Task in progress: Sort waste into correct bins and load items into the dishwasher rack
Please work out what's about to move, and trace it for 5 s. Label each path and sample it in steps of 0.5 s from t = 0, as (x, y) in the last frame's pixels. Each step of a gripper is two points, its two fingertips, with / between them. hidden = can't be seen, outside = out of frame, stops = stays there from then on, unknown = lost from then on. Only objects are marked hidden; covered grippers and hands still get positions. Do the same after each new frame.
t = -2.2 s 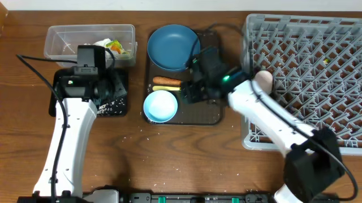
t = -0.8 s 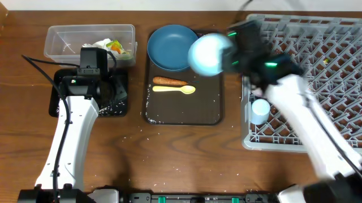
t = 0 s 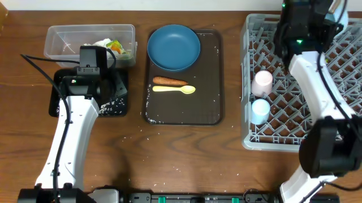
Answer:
light blue bowl: (331, 17) (312, 44) (296, 58) hidden (289, 64) stops
yellow spoon: (174, 89) (174, 89) (174, 89) (174, 89) (174, 89) (172, 88) (170, 89) (169, 89) (168, 88) (168, 90) (189, 66)
robot's left gripper: (108, 93)/(119, 88) (108, 93)/(119, 87) (108, 93)/(119, 87) (108, 93)/(119, 88) (122, 92)/(134, 89) (125, 95)/(137, 92) stops
robot's right gripper: (342, 27)/(342, 27) (320, 45)/(320, 45) (287, 50)/(304, 45) (271, 42)/(297, 37) (212, 51)/(233, 47) (187, 85)/(198, 84) (184, 90)/(192, 90) (183, 91)/(191, 91) (183, 95)/(183, 95) (181, 98)/(181, 98) (215, 73)/(215, 73)

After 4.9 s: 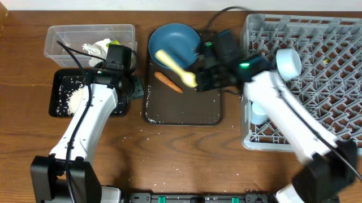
yellow spoon: (177, 69) (239, 54) (270, 46) (256, 52) (252, 57) stops
carrot: (169, 82) (169, 82) (169, 82) (169, 82) (169, 82) (169, 82) (165, 83) (143, 88) (122, 93) (108, 96) (107, 96)
robot's left gripper: (125, 94)/(137, 91) (125, 93)/(137, 90) (126, 91)/(138, 88) (129, 90)/(141, 87) (164, 82)/(178, 79) (162, 81)/(174, 74) (167, 80)/(169, 79) (140, 76)/(143, 74) (104, 94)/(105, 91) (98, 101)/(106, 85) (80, 90)/(96, 70)
robot's right gripper: (198, 79)/(198, 79) (270, 68)/(270, 68) (278, 59)/(278, 59) (261, 56)/(275, 59) (260, 61)/(276, 65) (260, 63)/(276, 66) (260, 64)/(276, 67) (260, 64)/(276, 67) (260, 64)/(276, 68) (259, 64)/(276, 67) (212, 42)/(231, 42)

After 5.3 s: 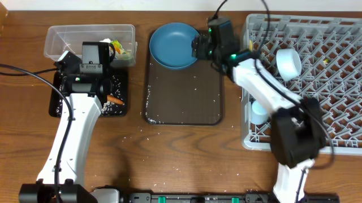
dark blue plate: (176, 46) (177, 48) (178, 60) (179, 77) (226, 54) (312, 55) hidden hidden (354, 103) stops
robot's right gripper: (193, 45)/(209, 47) (197, 56)/(203, 58) (202, 70)/(203, 71) (203, 75)/(203, 75) (266, 42)/(266, 42) outside outside outside outside outside outside

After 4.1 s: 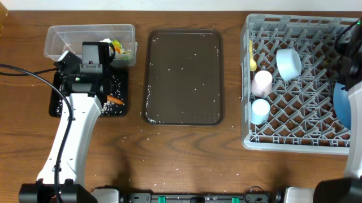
dark blue plate: (354, 103) (353, 104) (352, 105) (350, 106) hidden (303, 130) (304, 134) stops
robot's right gripper: outside outside outside outside (344, 66)/(348, 63) (307, 63)/(312, 59) (290, 69)/(315, 49) (284, 50)/(321, 44) (301, 88)/(345, 90) (286, 95)/(324, 95) (265, 115)/(295, 113)

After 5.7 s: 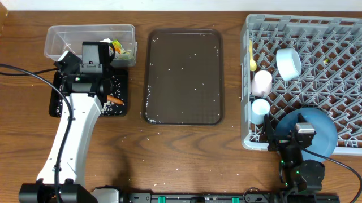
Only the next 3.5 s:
robot's left gripper: (77, 92)/(95, 69) (77, 92)/(95, 69) (85, 87)/(104, 66) (94, 106)/(122, 99) (98, 117)/(125, 113) stops

